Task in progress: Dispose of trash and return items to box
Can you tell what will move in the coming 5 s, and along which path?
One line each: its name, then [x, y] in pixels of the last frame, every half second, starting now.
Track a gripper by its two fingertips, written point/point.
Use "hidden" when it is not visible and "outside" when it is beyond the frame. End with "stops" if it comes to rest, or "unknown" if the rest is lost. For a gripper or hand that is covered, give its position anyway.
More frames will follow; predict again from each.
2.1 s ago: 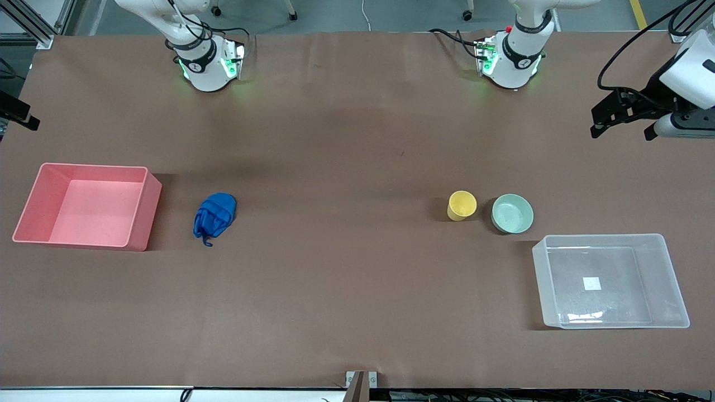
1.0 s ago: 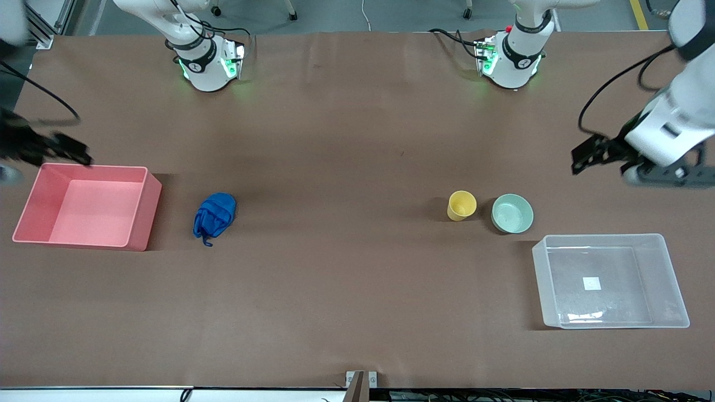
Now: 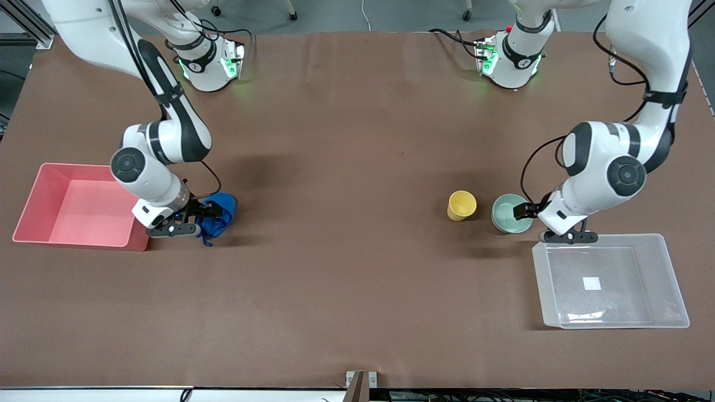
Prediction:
crumpled blue cloth: [214, 217] [214, 217] [216, 217] [182, 206] [97, 189] [100, 199] [107, 203] [113, 207] stops
mint green bowl: [512, 213] [512, 213] [512, 213] [509, 216] [515, 222] [549, 234] [576, 260] [604, 286] [599, 290] [591, 291] [591, 291]
robot's left gripper: [517, 217]/[547, 218] [508, 216]/[533, 216] [515, 218]/[529, 218] [521, 219]/[522, 219] [529, 223]/[531, 223] [571, 237]/[573, 237] [611, 271]/[613, 272] [627, 294]/[629, 294] [613, 293]/[617, 294] [611, 290]/[637, 295] [593, 246]/[627, 253]
robot's right gripper: [187, 221]/[217, 219] [195, 221]/[221, 219] [208, 220]/[214, 220] [173, 207]/[178, 208] [79, 192]/[84, 192] [92, 202]/[97, 202] [98, 206]/[104, 206] [82, 204]/[110, 201] [57, 189]/[94, 193] [7, 145]/[52, 152] [4, 130]/[50, 136]

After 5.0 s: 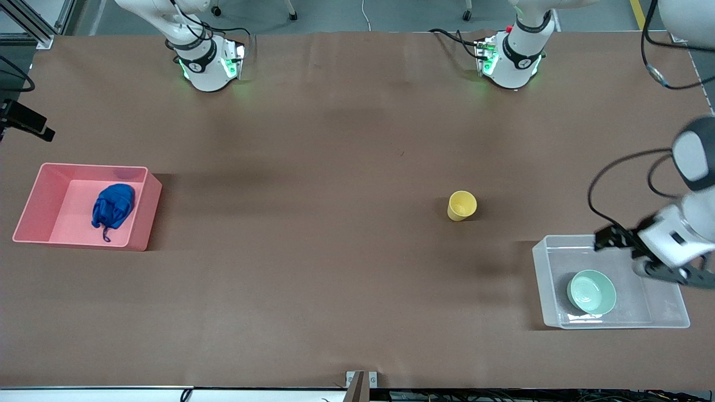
yellow cup: [461, 205] [461, 205] [461, 205] [461, 205] [464, 208] [507, 225] [572, 256] [600, 275] stops
robot's left gripper: [597, 249]/[631, 256] [528, 201]/[559, 206] [478, 199]/[505, 202] [460, 201]/[481, 204] [470, 208]/[471, 208] [512, 227]/[513, 227] [598, 265]/[599, 265] [613, 278]/[614, 279] [612, 282]/[613, 282] [617, 289]/[641, 293] [635, 243]/[683, 253]

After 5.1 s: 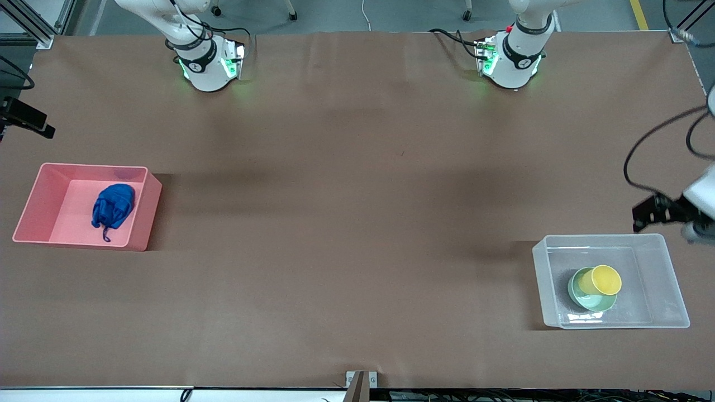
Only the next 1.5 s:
robot's left gripper: [635, 233]/[684, 241] [628, 189]/[680, 200] [606, 160]/[659, 168] [603, 150]/[654, 157]

